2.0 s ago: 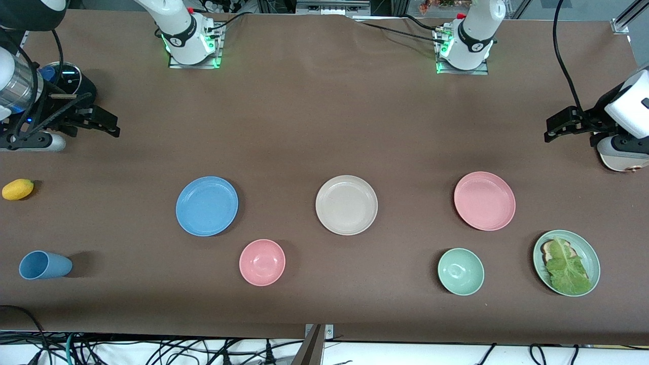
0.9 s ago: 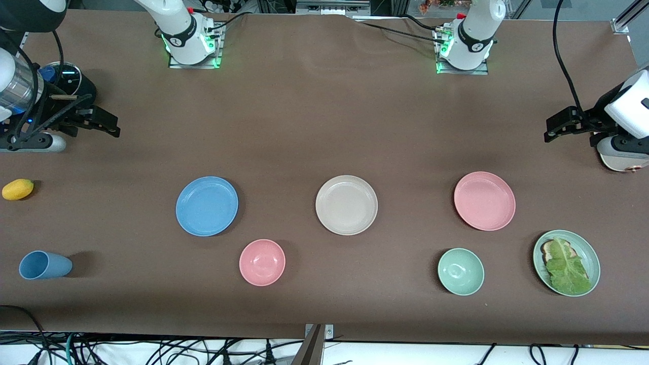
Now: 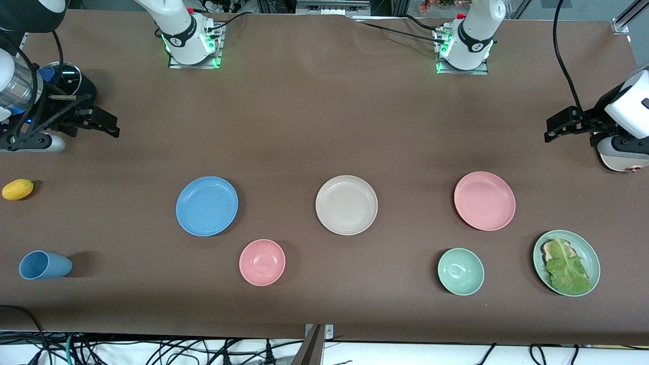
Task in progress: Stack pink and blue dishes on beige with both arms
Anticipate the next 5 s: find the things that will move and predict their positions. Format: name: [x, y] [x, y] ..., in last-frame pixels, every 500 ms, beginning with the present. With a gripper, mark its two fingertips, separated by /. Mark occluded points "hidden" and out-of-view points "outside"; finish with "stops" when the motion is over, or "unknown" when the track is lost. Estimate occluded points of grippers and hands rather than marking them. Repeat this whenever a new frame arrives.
robot's right gripper: [78, 134]/[116, 134] [78, 134]/[116, 134] [78, 134]/[116, 134] [77, 134]/[115, 134] [77, 134]/[115, 134] [77, 134]/[115, 134] [74, 142]/[113, 143] [67, 146]/[105, 148] [79, 153]/[115, 155] [109, 170]/[142, 171] [113, 173]/[146, 175]

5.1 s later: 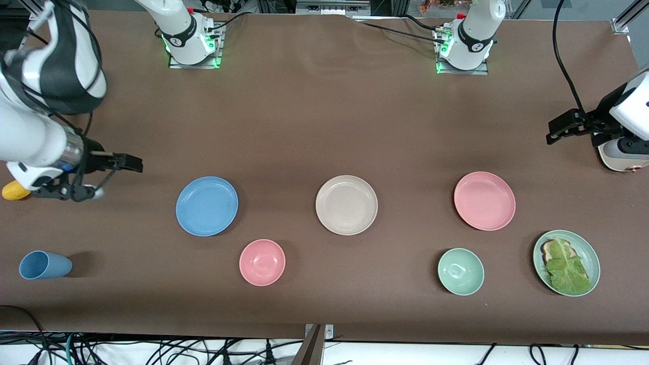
robot's left gripper: [549, 140]/[591, 142] [549, 140]/[591, 142] [550, 140]/[592, 142] [550, 140]/[592, 142] [550, 141]/[592, 143] [551, 141]/[593, 143] [549, 141]/[591, 143] [549, 141]/[591, 143] [544, 160]/[583, 159] [539, 197]/[571, 194] [512, 205]/[539, 204]
robot's right gripper: [108, 169]/[141, 170] [82, 148]/[119, 149] [74, 151]/[111, 152] stops

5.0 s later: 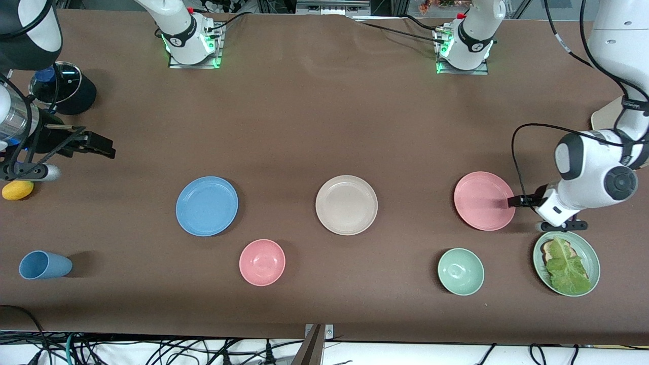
pink plate: [485, 201] [485, 201] [457, 201] [429, 201] [395, 199] [360, 197] [355, 205] [347, 205] stops
robot's left gripper: [511, 205]/[538, 204] [506, 197]/[525, 196] [511, 197]/[513, 197] [482, 194]/[484, 194] [407, 181]/[409, 181] [388, 187]/[389, 187] [382, 195]/[387, 194] [384, 208]/[408, 201] [421, 218]/[448, 207] [460, 221]/[489, 212] [503, 211]/[534, 206]
robot's right gripper: [74, 153]/[112, 154] [74, 153]/[112, 154] [74, 153]/[112, 154] [74, 153]/[112, 154] [70, 153]/[108, 155] [62, 158]/[99, 161] [80, 168]/[115, 171] [94, 178]/[128, 180] [117, 190]/[147, 192] [154, 207]/[181, 208] [168, 205]/[188, 205]

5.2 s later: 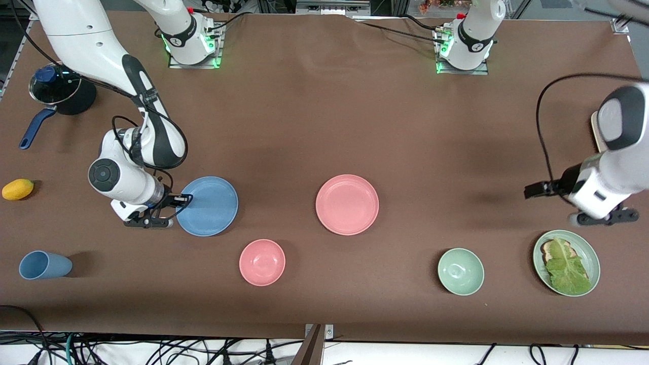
blue plate: [207, 206] [209, 206] [205, 209] [264, 205] [323, 202] [344, 202] stops
robot's left gripper: [528, 193]/[561, 190] [549, 147]/[588, 145] [541, 137]/[581, 136] [541, 137]/[581, 136] [543, 139]/[582, 137] [545, 143]/[585, 141] [547, 143]/[587, 142] [549, 143]/[589, 141] [552, 143]/[592, 141] stops
robot's right gripper: [175, 204]/[185, 205] [179, 204]/[180, 204] [167, 208]/[168, 208] [236, 198]/[237, 198] [310, 188]/[311, 188] [312, 195]/[313, 195] [314, 195]/[315, 196] [318, 193]/[319, 194] [309, 191]/[325, 199] [235, 198]/[265, 206] [166, 174]/[201, 179]

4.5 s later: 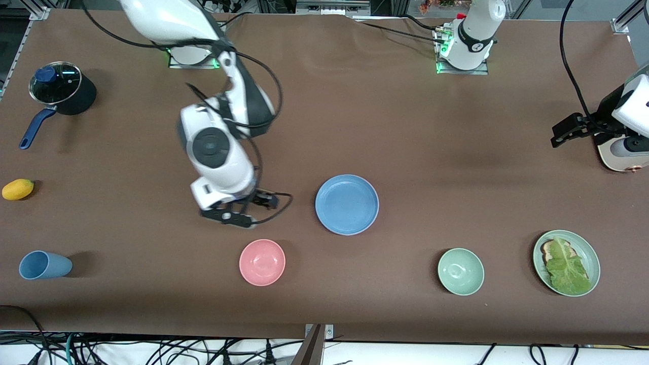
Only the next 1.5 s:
robot's right gripper: [236, 198]/[266, 206] [167, 175]/[202, 179] [109, 141]/[144, 144] [95, 134]/[133, 134]

